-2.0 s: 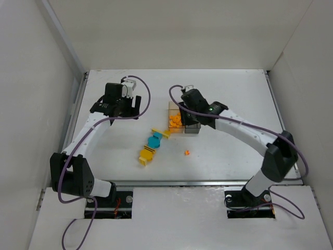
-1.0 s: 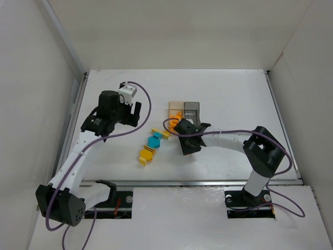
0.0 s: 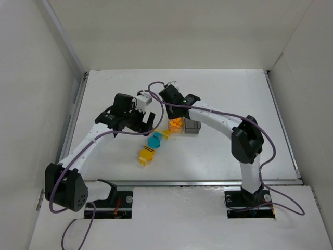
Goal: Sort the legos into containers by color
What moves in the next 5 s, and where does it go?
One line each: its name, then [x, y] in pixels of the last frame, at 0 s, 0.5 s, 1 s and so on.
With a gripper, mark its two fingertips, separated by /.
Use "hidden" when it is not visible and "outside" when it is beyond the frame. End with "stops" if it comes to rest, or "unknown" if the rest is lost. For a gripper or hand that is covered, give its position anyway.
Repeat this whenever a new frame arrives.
long yellow lego plate: [160, 133] [160, 133] [160, 133] [159, 132] [154, 135] hidden [156, 114] [156, 113] [157, 119] [158, 124] hidden
yellow rectangular lego brick: [167, 133] [167, 133] [167, 133] [164, 132] [160, 136] [159, 131] [161, 121] hidden hidden hidden hidden
teal square lego brick: [158, 135] [158, 135] hidden hidden [150, 140] [149, 133] hidden hidden [155, 128] [156, 131] hidden
teal rounded printed lego: [153, 142] [153, 142] [153, 142] [151, 141] [144, 143] [142, 137] [145, 128] [145, 127] [149, 131] [155, 141] [161, 151]
yellow rounded printed lego: [145, 156] [145, 156] [145, 156] [141, 155] [132, 154] [126, 147] [129, 138] [130, 137] [139, 142] [148, 147] [155, 146]
flat yellow lego piece: [149, 149] [149, 149] [149, 149] [146, 148] [137, 149] [134, 142] [137, 134] hidden [148, 141] [151, 145] [158, 148]
robot's left gripper: [137, 121]/[152, 130] [144, 128]/[159, 135] [150, 129]/[163, 136] [153, 133]/[159, 136] [148, 135]/[151, 139] [145, 130]/[147, 135] [147, 117]/[150, 123] [149, 117]/[152, 123] [147, 110]/[157, 130] [152, 114]/[155, 136] [165, 121]/[163, 140]
robot's right gripper: [172, 115]/[174, 114] [171, 116]/[180, 115] [170, 117]/[181, 114] [174, 118]/[185, 116] [175, 115]/[186, 113] [176, 116]/[188, 112] [165, 122]/[170, 116] [158, 123]/[162, 119] [159, 124]/[161, 122] [162, 138]/[164, 134] [164, 135]/[166, 130]

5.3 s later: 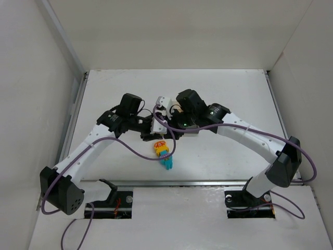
teal square lego brick: hidden hidden [68, 149] [62, 158] [56, 166] stops
robot's left gripper: [164, 128]/[163, 137] [165, 131]/[164, 139] [164, 130]/[164, 134] [154, 141]/[154, 141] [152, 122]/[156, 139] [159, 128]/[159, 130] [155, 136]/[155, 139] [153, 136]/[154, 138] [158, 128]/[159, 130] [177, 117]/[178, 118] [173, 117]/[184, 124]
robot's right gripper: [164, 136]/[166, 131] [165, 136]/[168, 131] [171, 128]/[173, 124] [186, 108]/[190, 106] [172, 119]/[176, 117] [165, 125]/[168, 122] [171, 114]/[175, 112] [174, 114]/[179, 113] [172, 111]/[181, 110] [193, 95]/[202, 96] [196, 96]/[205, 97]

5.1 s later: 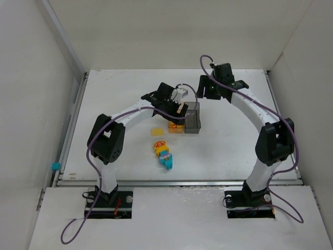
robot's left gripper: [173, 117]/[184, 124] [118, 93]/[137, 97] [74, 133]/[92, 129] [60, 145]/[78, 141] [59, 147]/[76, 143] [59, 147]/[75, 143] [60, 148]/[75, 144] [55, 147]/[71, 148] [55, 142]/[63, 154] [56, 154]/[61, 170] [49, 158]/[54, 174]
robot's right gripper: [196, 96]/[206, 97] [199, 93]/[204, 93] [186, 113]/[186, 113] [190, 113]/[190, 113] [185, 117]/[185, 117] [184, 115]/[184, 115] [181, 112]/[181, 112] [181, 109]/[181, 109] [176, 111]/[177, 110] [173, 110]/[174, 109] [167, 108]/[168, 107]

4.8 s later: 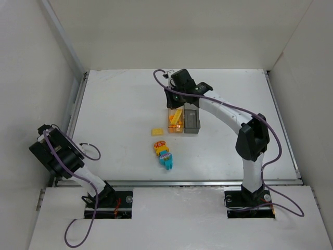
yellow rectangular lego brick: [157, 132] [157, 132] [157, 132] [157, 132] [157, 132] [157, 132] [157, 132] hidden [158, 133] [158, 134] [165, 117]
robot's left gripper: [50, 158]/[54, 174] [51, 159]/[56, 175] [52, 156]/[57, 173] [57, 142]/[63, 159] [61, 105]/[73, 122] [85, 73]/[107, 82] [89, 97]/[111, 96] [79, 118]/[100, 112] [73, 121]/[94, 114] stops
robot's right gripper: [168, 107]/[169, 106] [167, 105]/[168, 105] [166, 105]/[168, 105] [167, 113]/[175, 109] [167, 117]/[183, 110] [176, 116]/[194, 111] [168, 150]/[180, 144] [142, 136]/[152, 123] [152, 137]/[159, 123] [152, 136]/[154, 132] [147, 118]/[151, 115]

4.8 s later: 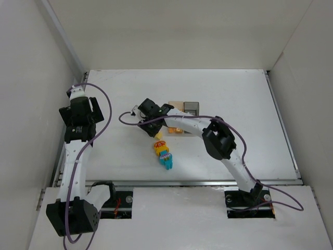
yellow rectangular lego brick: [158, 135] [175, 95] [178, 100] [178, 109] [178, 113] [178, 113] hidden hidden hidden hidden hidden
teal rounded printed lego: [165, 157] [165, 157] [165, 157] [165, 157] [167, 158] [167, 159] [162, 148] [156, 124] [156, 130] stops
yellow rounded printed lego: [160, 145] [160, 145] [160, 145] [160, 145] [163, 146] [163, 147] [159, 135] hidden hidden hidden hidden
flat yellow lego piece: [162, 150] [162, 150] [162, 150] [162, 150] [164, 150] [164, 151] [160, 139] [157, 114] hidden hidden hidden
robot's left gripper: [74, 121]/[94, 114] [74, 120]/[94, 114] [75, 120]/[95, 113] [76, 120]/[96, 113] [77, 119]/[97, 113] [77, 119]/[97, 112] [90, 115]/[108, 113] [126, 110]/[141, 121] [148, 115]/[159, 124] [155, 121]/[159, 124] [153, 123]/[157, 124]
robot's right gripper: [150, 135]/[153, 131] [168, 85]/[174, 84] [171, 103]/[184, 102] [157, 135]/[172, 127] [155, 146]/[169, 138] [157, 148]/[167, 143] [154, 136]/[164, 131] [153, 103]/[166, 103] [153, 109]/[166, 110] stops

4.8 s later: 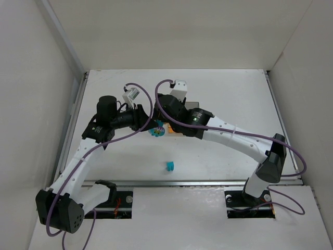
teal rounded printed lego: [157, 130] [153, 134] [153, 136] [150, 140] [144, 141] [141, 141] stops
yellow rounded printed lego: hidden hidden hidden hidden [174, 121] [170, 115] [167, 113] [161, 121] [154, 128] [150, 134] [150, 132]
flat yellow lego piece: hidden [165, 119] [168, 122] [171, 126] [171, 125] [168, 115] [164, 113] [161, 115] [175, 103] [175, 111] [174, 114]
robot's left gripper: [154, 122]/[158, 124] [151, 127]/[155, 128] [149, 132]/[153, 134] [148, 127]/[154, 131] [152, 126]/[160, 137] [154, 115]/[165, 123] [156, 115]/[167, 118] [157, 115]/[161, 116] [152, 122]/[156, 123] [148, 127]/[152, 128] [147, 127]/[152, 128]
robot's right gripper: [154, 109]/[167, 111] [160, 106]/[173, 108] [164, 110]/[177, 112] [167, 115]/[180, 117] [169, 116]/[182, 119] [168, 104]/[178, 112] [165, 103]/[174, 111] [157, 107]/[166, 115] [172, 97]/[182, 103] [169, 107]/[179, 108] [168, 111]/[179, 110]

